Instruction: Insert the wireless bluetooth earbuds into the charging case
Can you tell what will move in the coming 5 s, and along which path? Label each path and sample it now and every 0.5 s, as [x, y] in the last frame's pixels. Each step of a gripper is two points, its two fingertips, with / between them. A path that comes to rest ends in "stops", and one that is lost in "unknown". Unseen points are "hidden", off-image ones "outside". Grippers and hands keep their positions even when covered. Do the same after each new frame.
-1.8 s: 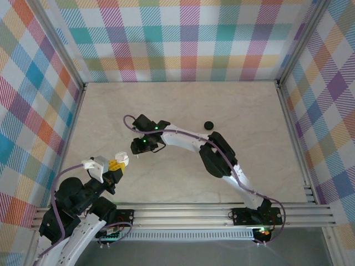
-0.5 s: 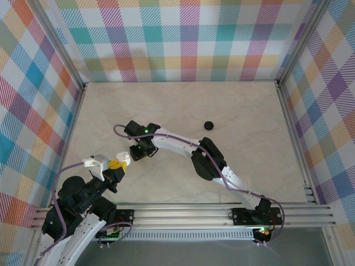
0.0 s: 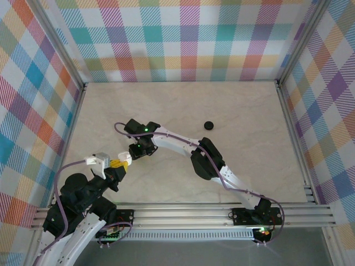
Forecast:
white charging case: [125, 158] [125, 158] [125, 155] [125, 152] [126, 150] [128, 152] [130, 154] [132, 153] [130, 153] stops
robot's left gripper: [123, 161]/[126, 162] [125, 160]/[127, 161] [129, 155]/[131, 156] [125, 155]/[127, 156] [125, 153]/[127, 155] [127, 155]/[129, 157] [127, 156]/[130, 158] [131, 156]/[133, 157] [129, 156]/[131, 157] stops
robot's right gripper: [135, 157]/[141, 155] [136, 156]/[142, 153] [153, 151]/[156, 149] [153, 144]/[161, 142] [137, 145]/[144, 143] [135, 148]/[144, 145] [137, 153]/[146, 149] [149, 156]/[154, 152] [149, 155]/[154, 152] [139, 151]/[143, 148] [139, 152]/[143, 149]

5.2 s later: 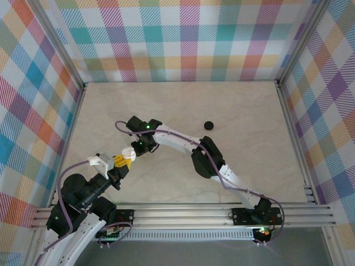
white charging case: [129, 155] [129, 155] [144, 154] [157, 143] [161, 124] [161, 118] [160, 116] stops
robot's left gripper: [127, 157]/[129, 158] [127, 158]/[129, 159] [143, 155]/[144, 157] [157, 145]/[159, 147] [160, 126]/[162, 128] [161, 119]/[163, 120] stops
robot's right gripper: [138, 153]/[142, 151] [148, 150]/[149, 149] [177, 136]/[178, 136] [174, 116]/[174, 116] [168, 105]/[168, 105] [165, 103]/[166, 103] [161, 106]/[161, 106] [161, 106]/[162, 106] [162, 106]/[162, 106] [163, 108]/[163, 108] [164, 108]/[164, 108]

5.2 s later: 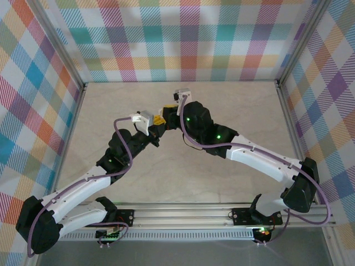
white charging case: [163, 116] [164, 115] [165, 114] [164, 113] [165, 114] [169, 117] [173, 122] [177, 134] [175, 130] stops
white earbud: hidden hidden hidden hidden hidden hidden [172, 122] [176, 133] hidden hidden hidden
robot's left gripper: [163, 117]/[165, 119] [163, 117]/[165, 119] [165, 116]/[167, 117] [164, 115]/[166, 116] [165, 115]/[167, 116] [170, 118]/[172, 120] [171, 124]/[172, 126] [174, 133]/[175, 136] [175, 132]/[176, 134] [171, 126]/[172, 128] [172, 128]/[173, 129]
robot's right gripper: [164, 108]/[164, 108] [165, 109]/[165, 109] [166, 111]/[166, 111] [161, 111]/[166, 110] [161, 111]/[166, 110] [162, 116]/[168, 114] [178, 113]/[184, 111] [170, 121]/[177, 119] [167, 127]/[172, 125] [174, 124]/[178, 123] [182, 128]/[188, 122]

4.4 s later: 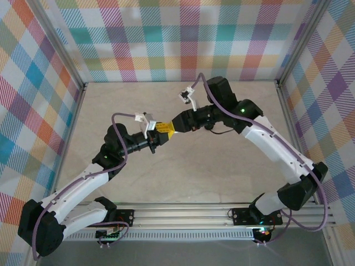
white charging case: [174, 127] [174, 129] [174, 131] [174, 132] [174, 132] [174, 133] [174, 133] [166, 132] stops
robot's left gripper: [171, 127]/[172, 129] [172, 127]/[173, 129] [173, 127]/[174, 128] [173, 129]/[174, 131] [172, 130]/[173, 132] [171, 130]/[174, 132] [148, 126]/[163, 131] [129, 142]/[149, 144] [126, 149]/[145, 149] [123, 147]/[143, 148] [121, 123]/[143, 126]
robot's right gripper: [170, 126]/[174, 124] [180, 124]/[186, 121] [175, 144]/[180, 126] [173, 142]/[175, 122] [172, 136]/[174, 125] [172, 136]/[173, 125] [170, 133]/[173, 124] [159, 132]/[162, 126] [160, 135]/[164, 129] [161, 133]/[168, 123] [202, 120]/[219, 109]

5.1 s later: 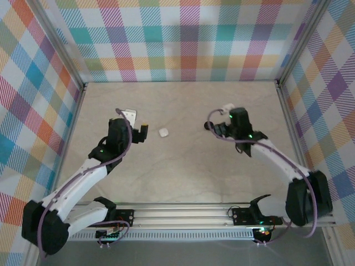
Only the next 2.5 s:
robot's left gripper: [120, 120]/[142, 124] [118, 129]/[137, 130] [113, 127]/[133, 128] [114, 134]/[132, 133] stops
robot's right gripper: [217, 125]/[236, 117] [237, 140]/[257, 138] [238, 134]/[258, 133] [237, 127]/[256, 128] stops

